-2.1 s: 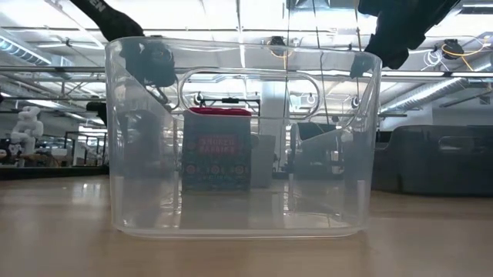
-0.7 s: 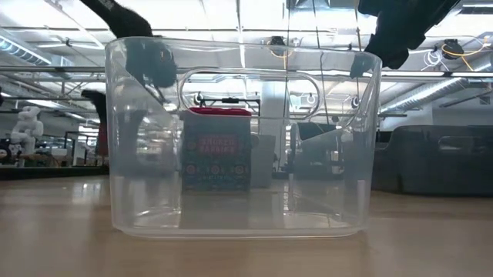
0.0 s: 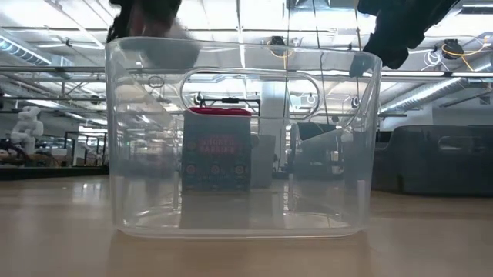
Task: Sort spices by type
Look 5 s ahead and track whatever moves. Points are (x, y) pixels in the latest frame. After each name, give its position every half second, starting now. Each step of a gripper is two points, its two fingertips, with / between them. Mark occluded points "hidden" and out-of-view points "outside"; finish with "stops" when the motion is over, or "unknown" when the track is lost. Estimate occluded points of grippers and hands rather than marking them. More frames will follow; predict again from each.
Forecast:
smoked paprika tin: (164, 37) (171, 1) (243, 37) (222, 101) (214, 123) (210, 147) stops
robot's left gripper: (159, 50)/(169, 25) outside (236, 49)/(241, 7) (223, 100)/(228, 80) (215, 107)/(219, 85) (218, 103)/(222, 78) (224, 22)/outside (185, 96)/(158, 22) (173, 116)/(154, 80) (199, 15)/outside (201, 16)/outside
robot's right gripper: (353, 69)/(352, 74) (350, 67)/(350, 72) (351, 67)/(350, 72) (351, 67)/(350, 72) (350, 67)/(349, 71) (350, 67)/(349, 71) (350, 67)/(349, 71) (349, 65)/(348, 70) (349, 65)/(348, 70) (349, 65)/(348, 70) (335, 72)/(338, 74)

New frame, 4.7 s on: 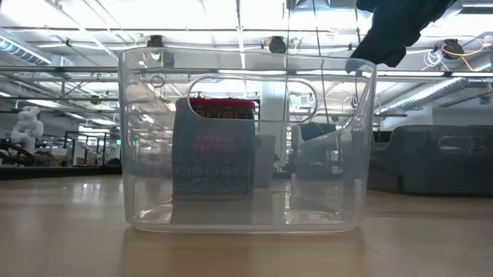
smoked paprika tin: hidden hidden hidden hidden hidden hidden hidden hidden (375, 145) (344, 111) (312, 58)
robot's left gripper: outside (184, 27)/(189, 10) (177, 41)/(179, 20) (177, 42)/(177, 21) (180, 31)/(177, 7) (177, 28)/(173, 2) (178, 28)/(173, 2) (178, 28)/(173, 2) (177, 28)/(174, 2) (184, 36)/(182, 11) (238, 26)/outside
robot's right gripper: (348, 66)/(347, 70) (327, 57)/(331, 60) (331, 97)/(346, 98) (352, 139)/(372, 136) (356, 150)/(379, 147) (355, 146)/(377, 144) (365, 149)/(388, 145) (366, 165)/(387, 162) (371, 153)/(384, 151) (345, 110)/(355, 110) (320, 54)/(324, 64)

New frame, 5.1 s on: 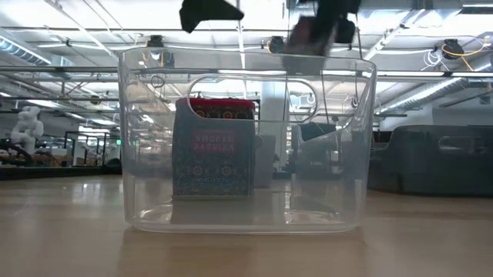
smoked paprika tin: (306, 46) (284, 49) (269, 49) (261, 45) (255, 43) (249, 42) (249, 44) (251, 48) (247, 43) (220, 16) (200, 3)
robot's left gripper: (244, 17)/outside (248, 12)/outside (251, 49)/(260, 13) (255, 44)/(265, 7) (256, 42)/(262, 3) (255, 42)/(261, 2) (255, 43)/(260, 10) (255, 42)/(260, 12) (255, 42)/(260, 15) (237, 9)/outside outside
robot's right gripper: (313, 41)/(315, 54) (290, 29)/(287, 46) (278, 43)/(274, 60) (269, 35)/(265, 54) (261, 45)/(258, 63) (257, 33)/(252, 53) (259, 37)/(254, 56) (262, 40)/(257, 59) (265, 38)/(259, 63) (305, 33)/(299, 49) (323, 28)/(318, 49)

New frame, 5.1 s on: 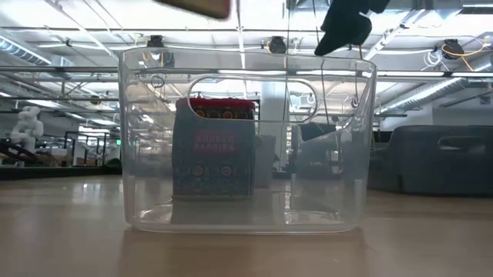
smoked paprika tin: (196, 1) (235, 27) (227, 74) (219, 122) (216, 141) stops
robot's left gripper: outside outside (234, 31)/(241, 5) (234, 68)/(242, 45) outside outside outside (211, 39)/(211, 39) (189, 79)/(189, 79) (213, 6)/(213, 6) outside
robot's right gripper: (324, 30)/(318, 52) (314, 5)/(308, 35) outside/(309, 28) outside/(309, 27) outside/(310, 28) outside/(316, 19) outside/(321, 13) outside/(321, 13) outside/(320, 14) stops

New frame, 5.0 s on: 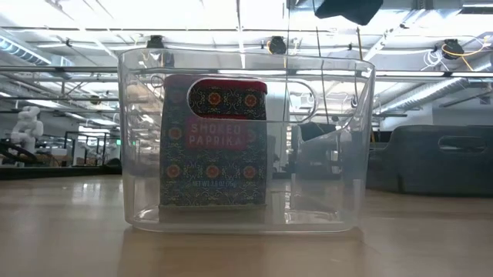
robot's right gripper: outside/(320, 15) outside/(284, 29) outside/(290, 31) outside/(292, 33) outside/(293, 32) outside/(292, 31) outside/(298, 38) stops

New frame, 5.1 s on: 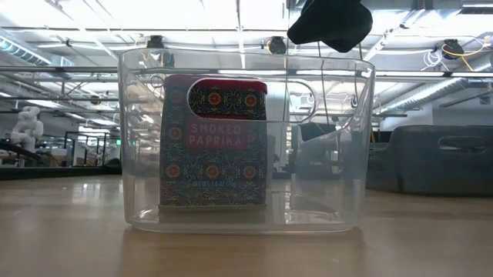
dark gray plastic bin: (428, 160) (428, 160) (428, 160) (428, 160) (428, 160) (428, 160) (427, 160) (420, 160) (413, 159) stops
brown spice jar: hidden hidden (189, 22) (307, 62) (358, 95) (382, 136) (374, 154) hidden hidden hidden hidden
robot's left gripper: outside outside (204, 12)/outside (300, 64)/(307, 50) (357, 88)/(366, 80) (382, 124)/(392, 122) (365, 138)/(373, 137) (365, 151)/(375, 152) (365, 151)/(375, 152) (366, 151)/(376, 153) (363, 147)/(376, 152)
robot's right gripper: outside/(295, 36) outside outside (447, 27)/(424, 45) (452, 57)/(449, 61) (481, 22)/(473, 33) stops

